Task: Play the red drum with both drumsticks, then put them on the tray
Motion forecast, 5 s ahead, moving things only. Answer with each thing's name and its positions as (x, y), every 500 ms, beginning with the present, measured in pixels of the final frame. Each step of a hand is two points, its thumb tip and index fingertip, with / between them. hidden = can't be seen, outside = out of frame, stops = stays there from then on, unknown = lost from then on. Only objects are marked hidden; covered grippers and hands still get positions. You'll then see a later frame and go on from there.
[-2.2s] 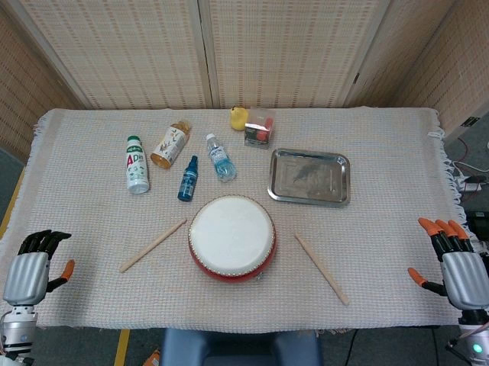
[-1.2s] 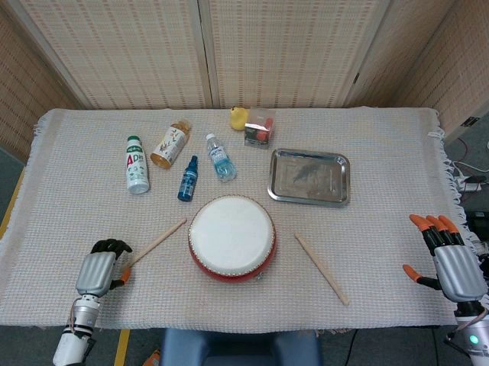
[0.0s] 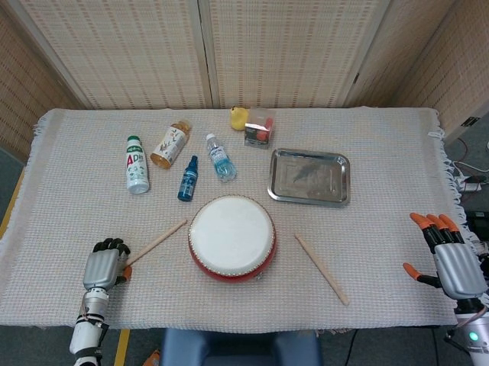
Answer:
wooden drumstick: (154, 246) (150, 251) (130, 252) (124, 257) (124, 264) (123, 266) (123, 266) (123, 266) (123, 267) (123, 265) (125, 259)
left robot hand: (129, 268)/(129, 253) (119, 266)/(120, 258) (95, 265)/(97, 258) (90, 270)/(92, 262) (86, 274)/(90, 248) (103, 273)/(109, 248) (127, 271)/(132, 256) (137, 270)/(140, 259) (136, 269)/(138, 262) (135, 267)/(136, 259) (132, 259)/(135, 249)
right robot hand: (404, 265)/(411, 214) (402, 265)/(409, 214) (399, 265)/(405, 215) (397, 266)/(403, 216) (395, 266)/(401, 215) (393, 265)/(398, 215) (393, 265)/(398, 215) (396, 265)/(402, 215) (397, 265)/(403, 215) (396, 265)/(402, 214) (398, 258)/(405, 207)

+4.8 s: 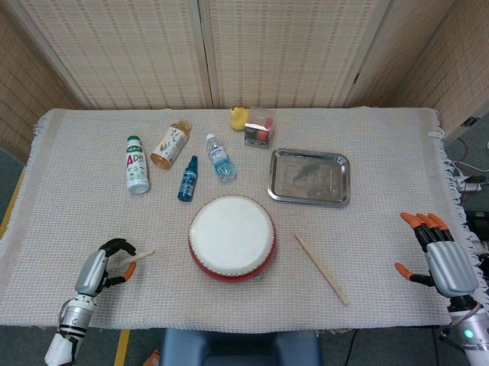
wooden drumstick: (122, 262) (129, 255) (127, 252) (125, 249) (121, 255) (117, 258) (120, 259) (125, 262) (126, 266) (129, 265) (133, 258)
left robot hand: (134, 263)/(134, 253) (128, 254)/(135, 243) (122, 249)/(134, 238) (123, 247)/(128, 230) (128, 255)/(132, 241) (133, 256)/(132, 250) (141, 258)/(138, 254) (151, 263)/(146, 260) (156, 266)/(149, 266) (158, 266)/(148, 267) (152, 260)/(144, 265)
right robot hand: (396, 265)/(402, 214) (401, 248)/(409, 196) (402, 252)/(408, 200) (403, 254)/(410, 201) (403, 254)/(410, 201) (404, 253)/(412, 201) (405, 254)/(414, 201) stops

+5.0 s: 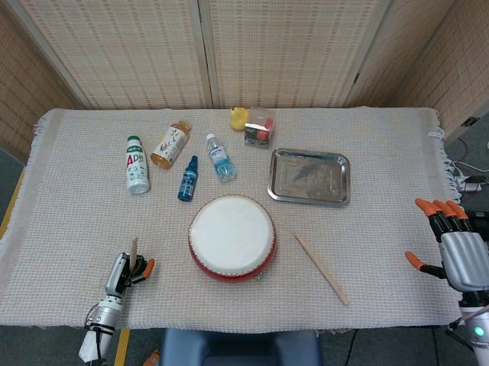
wooden drumstick: (133, 258) (122, 255) (110, 250) (106, 249) (105, 249) (106, 250) (107, 250) (105, 250) (103, 250) stops
wooden drumstick: (322, 269) (322, 269) (322, 269) (321, 269) (323, 263) (324, 261) (322, 260) (319, 261) (319, 261) (322, 257) (322, 249)
left robot hand: (152, 260)/(144, 265) (133, 254)/(127, 253) (113, 245)/(108, 244) (105, 242)/(101, 243) (105, 243)/(101, 242) (105, 243)/(101, 243) (106, 244)/(102, 243) (104, 244)/(100, 243) stops
right robot hand: (407, 252)/(416, 200) (390, 265)/(393, 214) (360, 278)/(358, 229) (334, 286)/(326, 240) (333, 275)/(325, 239) (327, 262)/(322, 242) (311, 260)/(307, 246) (303, 261)/(299, 249) (301, 261)/(299, 252) (305, 258)/(303, 250) (315, 248)/(312, 234)

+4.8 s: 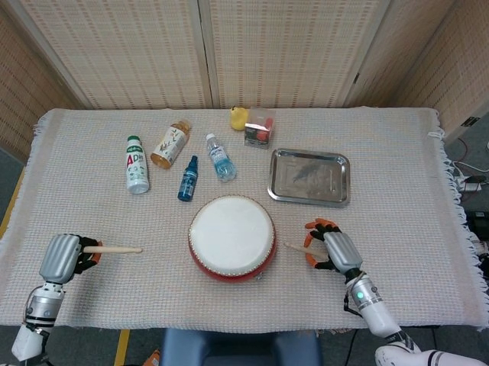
wooden drumstick: (100, 249) (102, 251) (102, 251) (104, 252) (104, 252) (102, 253) (102, 253) (101, 253) (102, 252) (114, 250) (135, 244)
wooden drumstick: (321, 254) (325, 241) (335, 235) (346, 239) (349, 245) (345, 246) (341, 247) (332, 247) (324, 250) (320, 247) (305, 225)
left robot hand: (100, 243)/(96, 243) (101, 245)/(97, 244) (102, 245)/(98, 245) (103, 246)/(99, 245) (103, 246)/(99, 246) (102, 246)/(98, 246) (101, 246)/(97, 246) (100, 246)/(97, 246) (101, 246)/(98, 245) (110, 244)/(106, 242) (128, 237)/(125, 234)
right robot hand: (307, 255)/(306, 246) (327, 238)/(322, 216) (341, 231)/(329, 213) (349, 233)/(332, 214) (342, 247)/(325, 227) (325, 261)/(313, 246) (314, 268)/(312, 258) (308, 266)/(313, 263) (307, 260)/(312, 261) (306, 253)/(310, 248) (300, 230)/(300, 221)

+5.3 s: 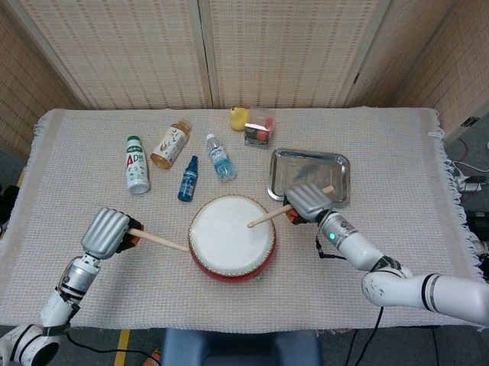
wooden drumstick: (149, 237) (167, 228) (171, 226) (176, 223) (181, 226) (180, 222) (181, 223) (184, 227) (183, 222) (181, 223) (175, 221)
wooden drumstick: (291, 207) (289, 205) (284, 200) (287, 203) (287, 203) (289, 206) (292, 206) (292, 201) (291, 206) (287, 203) (291, 205)
left robot hand: (142, 229)/(139, 226) (158, 220)/(155, 217) (165, 222)/(163, 218) (167, 218)/(165, 214) (172, 219)/(170, 215) (170, 215)/(168, 212) (172, 217)/(170, 213) (176, 221)/(173, 217) (173, 215)/(171, 212) (171, 217)/(169, 212) (165, 215)/(163, 211)
right robot hand: (287, 212)/(287, 203) (288, 210)/(284, 201) (281, 205)/(279, 195) (284, 208)/(282, 199) (284, 208)/(282, 198) (286, 211)/(284, 202) (289, 210)/(287, 201) (289, 207)/(287, 197) (288, 211)/(286, 202) (284, 208)/(282, 198) (289, 209)/(287, 200)

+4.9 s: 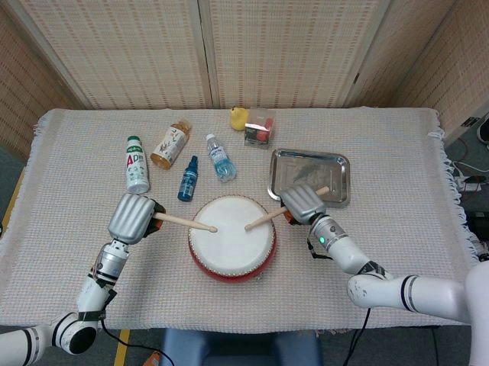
wooden drumstick: (174, 220) (173, 223) (148, 211) (143, 211) (147, 213) (164, 220) (196, 225) (197, 215) (202, 216) stops
wooden drumstick: (287, 209) (307, 190) (322, 176) (318, 179) (319, 192) (319, 193) stops
left robot hand: (164, 213)/(161, 210) (165, 218)/(162, 214) (140, 205)/(136, 204) (135, 205)/(131, 203) (139, 207)/(135, 205) (155, 213)/(152, 210) (185, 217)/(183, 212) (189, 211)/(186, 206) (195, 213)/(193, 207) (199, 214)/(197, 208) (200, 214)/(198, 209)
right robot hand: (285, 213)/(283, 204) (303, 195)/(303, 185) (318, 181)/(319, 171) (313, 184)/(313, 166) (301, 192)/(297, 156) (287, 193)/(278, 154) (267, 211)/(262, 188) (238, 230)/(237, 210) (222, 233)/(224, 214) (213, 228)/(217, 215) (209, 224)/(215, 216)

